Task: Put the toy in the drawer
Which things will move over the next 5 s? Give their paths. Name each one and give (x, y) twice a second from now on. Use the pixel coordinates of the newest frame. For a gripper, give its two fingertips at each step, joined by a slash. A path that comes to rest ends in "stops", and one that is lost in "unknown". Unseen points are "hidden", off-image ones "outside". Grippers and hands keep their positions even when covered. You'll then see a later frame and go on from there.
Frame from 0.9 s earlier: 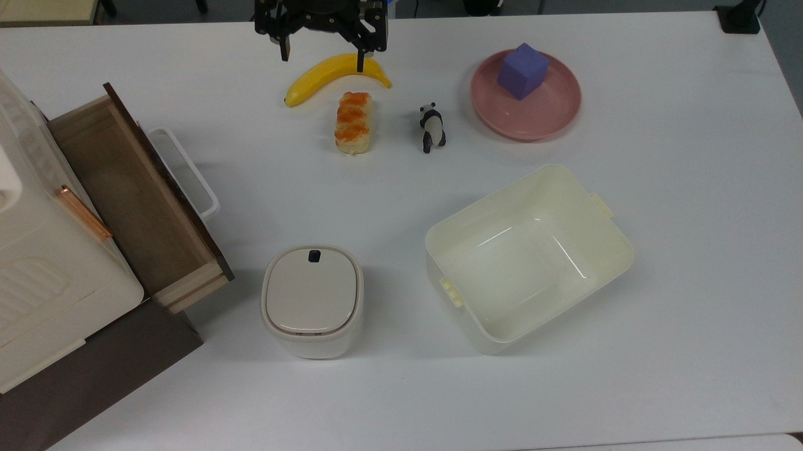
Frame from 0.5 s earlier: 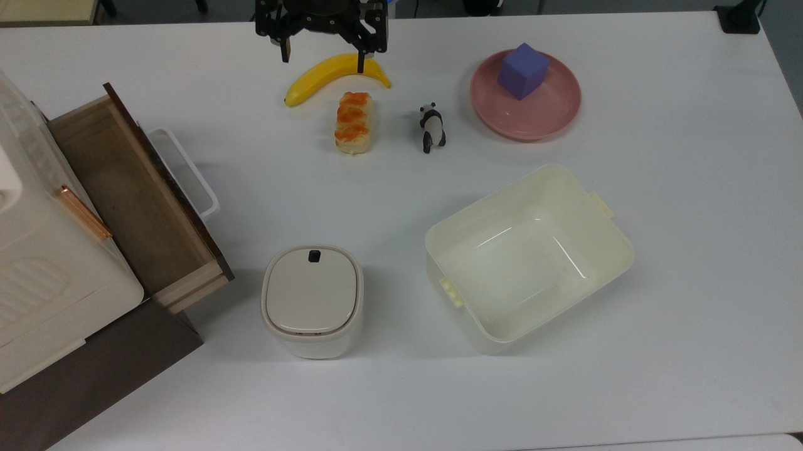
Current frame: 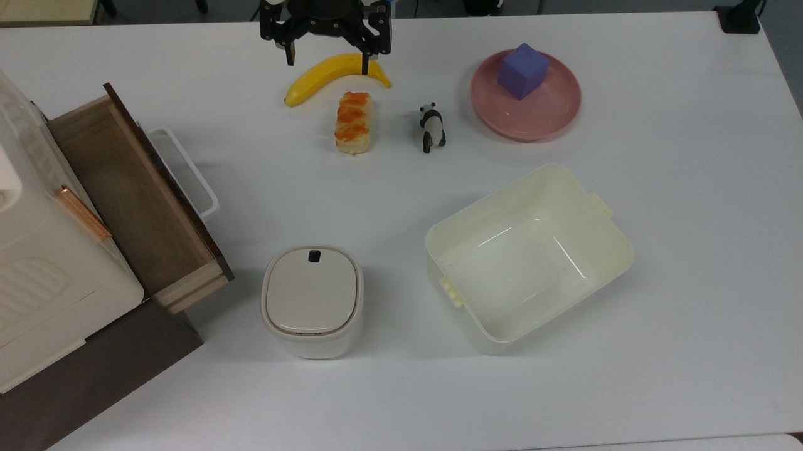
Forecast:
toy panda: (433, 128) (433, 128) (433, 128) (433, 128) (433, 128) (433, 128) (432, 128) (429, 129) (387, 133) (294, 139) (206, 142)
black robot gripper: (291, 65)/(365, 75) (325, 83)/(393, 86) (358, 102)/(418, 101) (382, 120)/(436, 116) (392, 127)/(444, 122) (406, 130)/(450, 124) (420, 132)/(445, 127) (417, 133)/(442, 129) (374, 137)/(400, 136) (280, 143)/(308, 145) (190, 148)/(222, 149)

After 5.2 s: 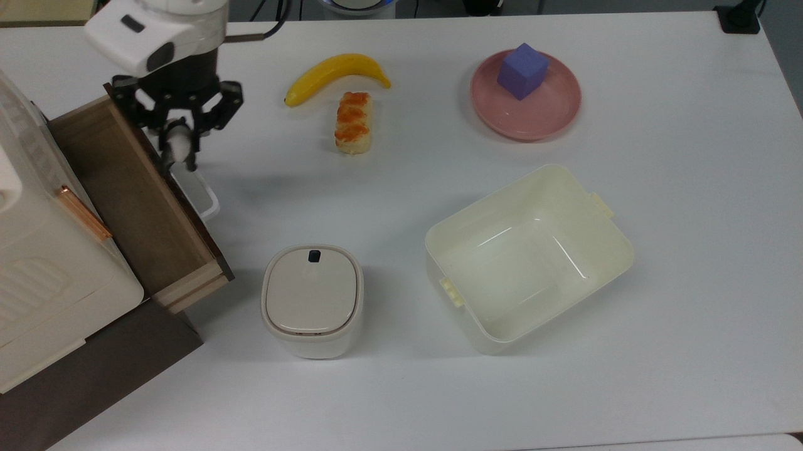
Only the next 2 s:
toy panda: (179, 143) (144, 185) (151, 223) stops
black robot gripper: (163, 149)/(196, 150) (119, 172)/(172, 175) (143, 173)/(225, 181) (234, 148)/(311, 158) (289, 94)/(364, 108)

